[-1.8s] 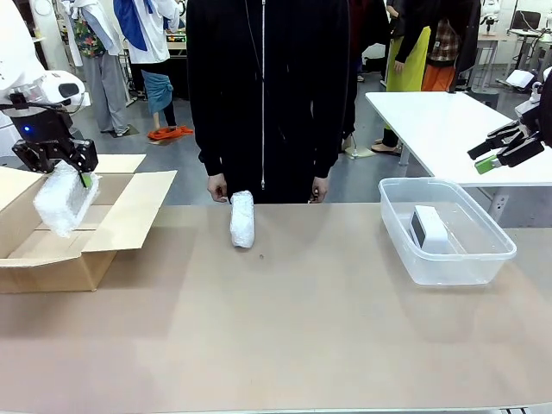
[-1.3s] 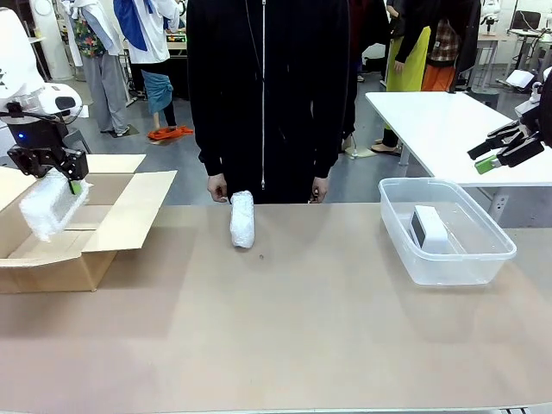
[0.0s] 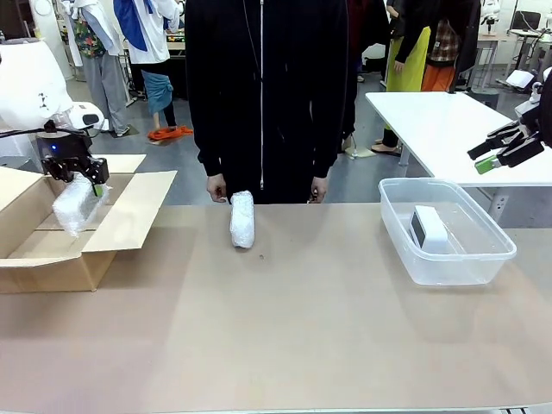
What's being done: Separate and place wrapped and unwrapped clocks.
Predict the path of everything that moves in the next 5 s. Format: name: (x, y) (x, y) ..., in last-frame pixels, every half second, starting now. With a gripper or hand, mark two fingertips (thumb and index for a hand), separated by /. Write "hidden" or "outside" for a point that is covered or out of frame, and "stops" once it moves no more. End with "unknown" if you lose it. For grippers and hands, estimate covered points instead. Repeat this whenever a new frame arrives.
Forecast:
bubble-wrapped clock: (81, 204) (87, 210) (89, 216) (92, 218) (95, 220) stops
robot's left gripper: (99, 195)/(80, 193) (104, 199)/(85, 198) (108, 201)/(78, 199) (108, 192)/(75, 189) (101, 182)/(68, 179) (98, 174)/(64, 171) (97, 175)/(63, 172) (97, 175)/(63, 172) (97, 175)/(63, 172) (97, 175)/(63, 172) (95, 158)/(64, 152)

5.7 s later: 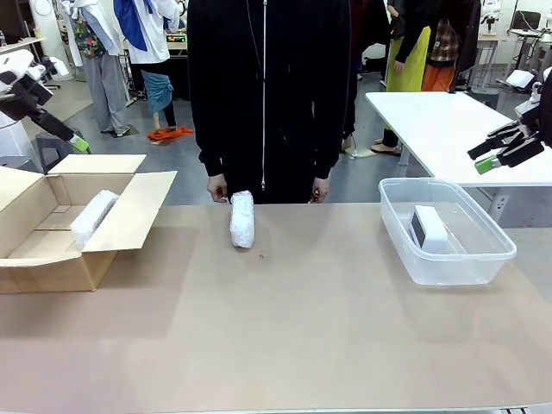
hand on the left: (225, 197)/(226, 201) (225, 197)/(226, 201) (225, 197)/(226, 201) (225, 197)/(226, 201) (225, 197)/(226, 201) (224, 197)/(225, 201) (224, 184)/(217, 185) (244, 162)/(231, 175) (256, 154)/(242, 175) stops
hand on the right: (315, 196)/(310, 202) (315, 196)/(310, 202) (315, 196)/(310, 202) (315, 196)/(310, 202) (314, 196)/(310, 202) (314, 196)/(310, 202) (314, 196)/(310, 202) (320, 194)/(317, 200) (326, 194)/(323, 199) (327, 195)/(323, 200) (321, 196)/(318, 201)
robot's left gripper: (85, 149)/(73, 140) (54, 159)/(56, 146) (54, 149)/(61, 132) (60, 149)/(72, 132) stops

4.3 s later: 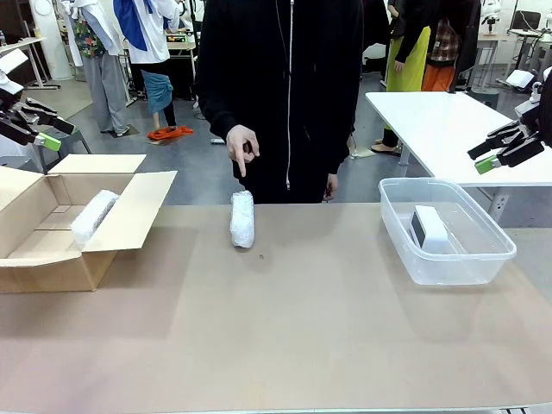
hand on the right: (329, 194)/(325, 199) (324, 196)/(320, 201) (318, 197)/(315, 202) (316, 197)/(313, 202) stops
robot's left gripper: (61, 148)/(75, 132) (61, 148)/(75, 132) (68, 146)/(78, 134) (85, 145)/(83, 135) (116, 147)/(104, 142) (142, 160)/(126, 157) (168, 177)/(150, 169) (193, 182)/(176, 173) (205, 187)/(189, 176) stops

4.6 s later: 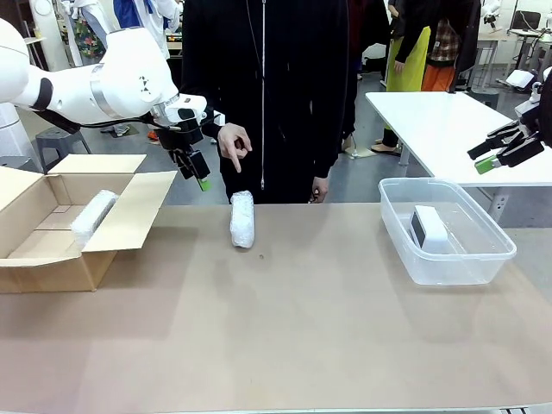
hand on the left: (251, 150)/(240, 172) (250, 149)/(238, 170) (248, 148)/(236, 169) (247, 147)/(235, 168) (247, 146)/(236, 168) (247, 148)/(236, 168) (245, 151)/(234, 171) (239, 160)/(231, 178) (228, 181)/(225, 192) (224, 191)/(223, 196) (223, 191)/(221, 195)
robot's left gripper: (206, 188)/(190, 178) (206, 189)/(191, 178) (206, 189)/(191, 178) (214, 189)/(193, 181) (242, 178)/(212, 178) (253, 187)/(221, 189) (261, 196)/(230, 197) (261, 207)/(229, 207) (259, 214)/(228, 214) (259, 212)/(228, 212) (256, 216)/(232, 215)

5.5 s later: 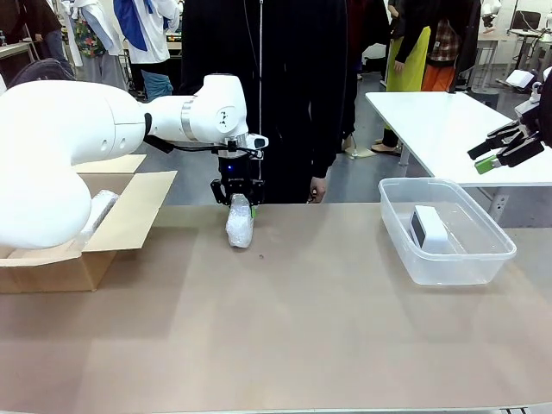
bubble-wrapped clock: (240, 221) (239, 217) (238, 213) (232, 199) (223, 185) (217, 178) (217, 177) (217, 177) (217, 177) (215, 179) (208, 177)
robot's left gripper: (251, 217)/(236, 217) (248, 217)/(238, 217) (246, 211)/(241, 211) (246, 197)/(232, 196) (232, 182)/(230, 181) (230, 173)/(221, 171) (234, 175)/(218, 171) (234, 175)/(218, 171) (234, 175)/(218, 171) (229, 176)/(221, 174) (224, 174)/(208, 171)

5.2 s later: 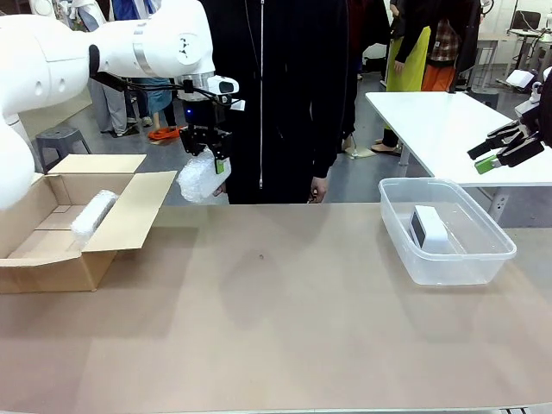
bubble-wrapped clock: (204, 175) (178, 181) (143, 189) (109, 199) (88, 204) (79, 211) (80, 210) (80, 212) (80, 215) (83, 218) (86, 221)
robot's left gripper: (217, 173)/(203, 170) (187, 177)/(185, 177) (155, 186)/(146, 184) (125, 193)/(115, 191) (98, 198)/(91, 197) (97, 208)/(83, 207) (99, 205)/(85, 206) (102, 203)/(80, 204) (102, 202)/(78, 203) (98, 190)/(71, 191) (91, 183)/(61, 182)

